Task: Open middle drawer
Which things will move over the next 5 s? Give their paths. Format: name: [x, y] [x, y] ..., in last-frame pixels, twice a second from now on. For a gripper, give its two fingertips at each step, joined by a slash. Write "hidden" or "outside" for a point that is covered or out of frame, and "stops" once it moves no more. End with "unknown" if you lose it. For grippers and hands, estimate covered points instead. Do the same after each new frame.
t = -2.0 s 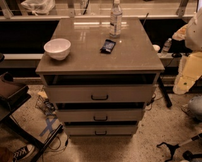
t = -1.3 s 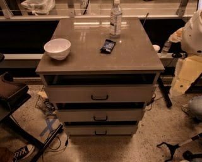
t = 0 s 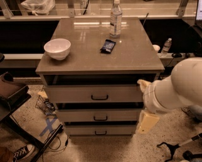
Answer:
robot gripper: [138, 82]/[141, 132] [135, 90]/[134, 139] [131, 97]/[129, 143] [128, 103]/[125, 144] [125, 109]/[121, 145] [125, 109]/[121, 146] [126, 109]/[122, 144] [127, 107]/[125, 140] [125, 107]/[125, 136] [123, 107]/[124, 132] [121, 108]/[123, 128]

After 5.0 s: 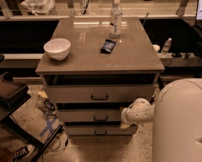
grey drawer with black handle: [100, 113] [100, 116] [100, 118] stops
robot gripper: [121, 108]/[123, 128] [122, 113]/[123, 123] [123, 116]/[124, 122] [123, 117]/[124, 123] [123, 117]/[124, 123] [124, 117]/[124, 123] [124, 118]/[124, 124] [124, 118]/[124, 124] [124, 118]/[124, 124] [124, 116]/[125, 128] [126, 109]/[128, 141]

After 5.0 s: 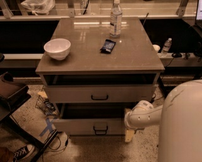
grey drawer with black handle: [100, 119] [100, 119] [100, 119] [100, 121] [100, 124] [100, 126] [100, 127] [100, 128] [100, 129] stops
robot gripper: [126, 109]/[128, 141] [125, 111]/[127, 139] [124, 115]/[126, 132] [126, 121]/[127, 129] [128, 126]/[129, 134] [129, 130]/[131, 138] [130, 133]/[132, 141] [131, 134]/[132, 142] [131, 137]/[133, 145] [131, 139]/[133, 147] [131, 139]/[133, 147]

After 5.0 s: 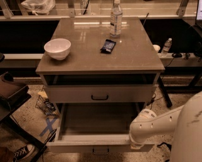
robot gripper: [131, 139]/[133, 147] [132, 133]/[135, 152] [133, 127]/[137, 156] [135, 123]/[139, 154] [138, 121]/[142, 138] [138, 125]/[140, 133] [138, 126]/[139, 131] [131, 127]/[132, 132] [124, 128]/[125, 132] [126, 133]/[127, 137] [128, 139]/[129, 143]

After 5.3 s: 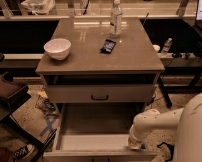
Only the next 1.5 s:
robot gripper: [130, 142]/[131, 146] [136, 149]/[137, 153] [138, 151]/[139, 155] [138, 151]/[139, 155]

